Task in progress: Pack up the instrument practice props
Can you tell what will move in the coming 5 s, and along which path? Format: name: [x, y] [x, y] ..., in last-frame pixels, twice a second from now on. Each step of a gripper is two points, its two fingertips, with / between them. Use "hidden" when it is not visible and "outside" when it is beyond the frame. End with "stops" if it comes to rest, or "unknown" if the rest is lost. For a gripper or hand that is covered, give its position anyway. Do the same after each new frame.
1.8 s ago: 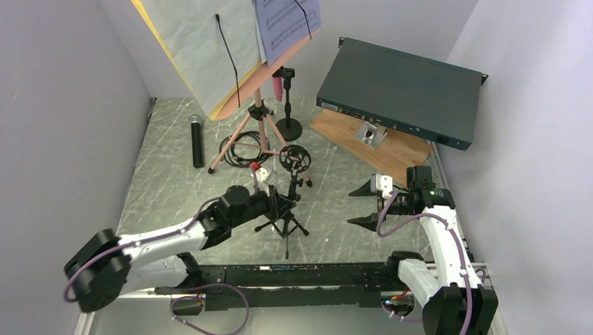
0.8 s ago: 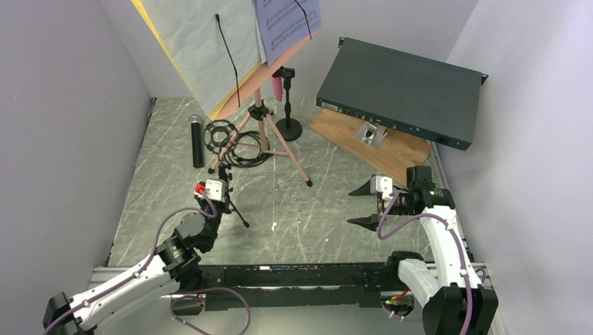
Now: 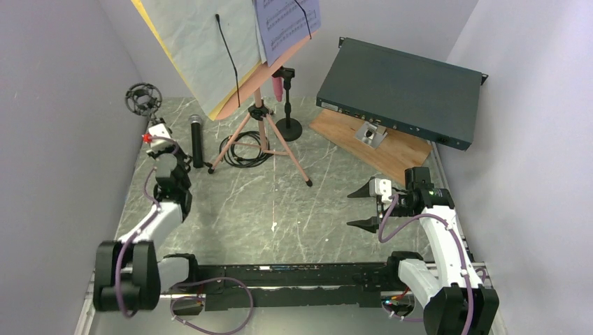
black shock-mount tripod stand: [159, 131] [144, 109] [155, 109] [153, 113] stops
robot's left gripper: [165, 138]/[168, 137] [150, 114]/[153, 113] [158, 114]/[160, 113] [154, 119]/[156, 119] [156, 128]/[167, 127] [145, 129]/[170, 124] [147, 134]/[169, 123] [184, 159]/[200, 149] [200, 169]/[214, 159] [213, 162]/[233, 157] [223, 151]/[240, 152]

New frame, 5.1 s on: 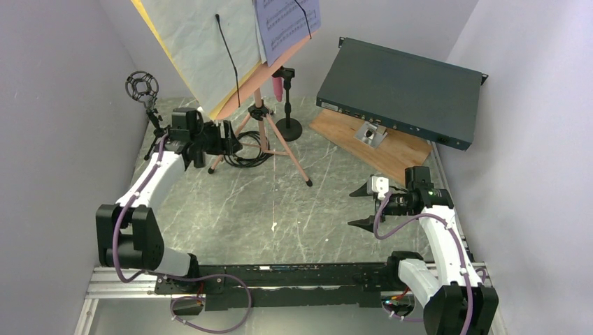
pink music stand with sheet music: [243, 76] [243, 76] [244, 76] [244, 77] [227, 77] [211, 76] [202, 76] stops
robot's left gripper: [225, 145]/[242, 147] [230, 131]/[244, 136] [244, 132]/[248, 135] [245, 133]/[247, 134] [236, 134]/[238, 135] [217, 134]/[219, 135] [211, 133]/[214, 135] [203, 132]/[218, 139] [195, 145]/[220, 154] [193, 161]/[220, 167] [193, 161]/[219, 167]
robot's right gripper: [348, 222]/[350, 196] [348, 224]/[349, 197] [348, 224]/[348, 197] [348, 224]/[348, 197] [348, 224]/[348, 197] [348, 224]/[348, 197] [348, 224]/[348, 197] [348, 224]/[348, 197] [339, 209]/[334, 178] [294, 123]/[304, 92] [268, 75]/[289, 57]

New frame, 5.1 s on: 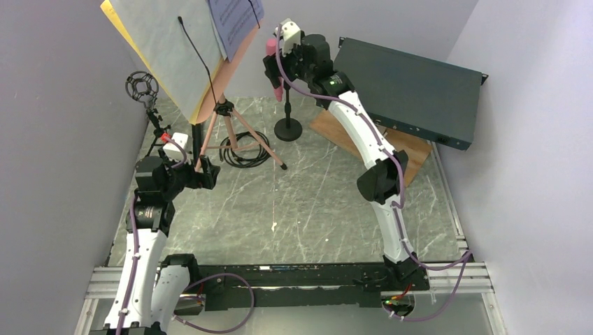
pink microphone: [276, 70] [276, 70] [275, 71] [277, 72] [281, 89] [291, 119] [305, 148] [319, 176] [315, 178] [310, 177] [306, 179]
black round-base microphone stand: [287, 105] [287, 105] [287, 105] [287, 107] [292, 126] [301, 153] [311, 177] [321, 201] [321, 203] [319, 202] [316, 202]
robot's left gripper: [192, 161]/[218, 167] [190, 162]/[217, 166] [189, 162]/[216, 166] [190, 162]/[216, 166] [190, 162]/[216, 166] [198, 161]/[222, 166] [226, 158]/[243, 172] [260, 180]/[269, 200] [294, 198]/[302, 224] [292, 186]/[302, 214] [291, 178]/[303, 206]
robot's right gripper: [266, 72]/[288, 56] [265, 59]/[285, 47] [266, 61]/[275, 55] [267, 65]/[277, 57] [272, 76]/[280, 67] [284, 138]/[287, 126] [306, 185]/[304, 171] [328, 201]/[323, 171] [335, 197]/[332, 166] [337, 196]/[335, 164] [323, 194]/[319, 166]

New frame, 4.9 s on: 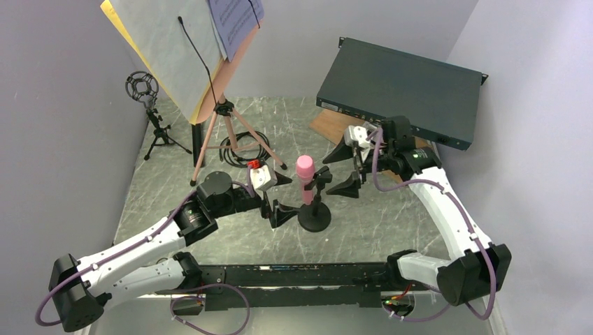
pink microphone: [306, 179] [305, 179] [305, 179] [294, 177] [274, 178] [255, 193] [218, 196] [185, 187] [161, 147] [179, 130] [193, 137]
robot's left gripper: [292, 180]/[302, 208] [295, 169]/[308, 197] [303, 158]/[317, 182] [303, 167]/[309, 180] [275, 164]/[284, 176] [255, 176]/[266, 184] [213, 180]/[225, 178] [168, 170]/[181, 165] [149, 128]/[162, 124] [172, 112]/[183, 110] [188, 119]/[197, 117]
robot's right gripper: [326, 192]/[322, 163] [322, 191]/[319, 168] [321, 186]/[319, 174] [321, 185]/[319, 173] [323, 188]/[321, 172] [329, 202]/[327, 172] [331, 206]/[330, 176] stops

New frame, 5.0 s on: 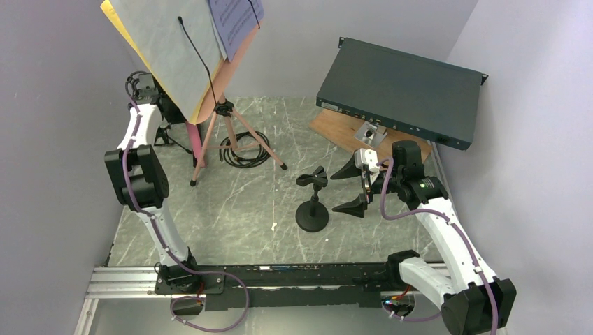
pink microphone: [194, 137] [204, 141] [208, 148] [208, 150] [210, 152] [214, 152] stops
robot's left gripper: [188, 120]/[198, 117] [198, 124]/[207, 121] [206, 132]/[215, 130] [205, 134]/[214, 133] [200, 128]/[213, 125] [193, 138]/[210, 134] [171, 148]/[195, 139] [196, 164]/[217, 160] [262, 187]/[278, 197] [301, 188]/[314, 211] [309, 182]/[320, 201]

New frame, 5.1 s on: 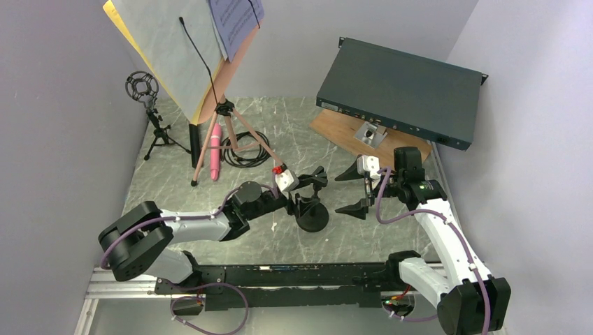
black round-base microphone stand: [313, 201] [313, 201] [313, 199] [314, 189] [317, 181] [320, 179] [322, 182] [324, 184] [324, 184] [324, 181] [322, 180]
robot's left gripper: [311, 183]/[320, 199] [316, 187]/[321, 196] [321, 189]/[321, 190] [316, 179]/[316, 179] [317, 163]/[318, 164] [317, 164]/[317, 164] [300, 173]/[314, 190] [317, 183]/[328, 203] [327, 183]/[330, 189] [326, 180]/[328, 181] [320, 179]/[323, 178]
robot's right gripper: [336, 210]/[335, 180] [336, 210]/[335, 180] [336, 210]/[335, 180] [332, 210]/[332, 182] [320, 210]/[320, 190] [319, 198]/[320, 195] [324, 202]/[324, 199] stops

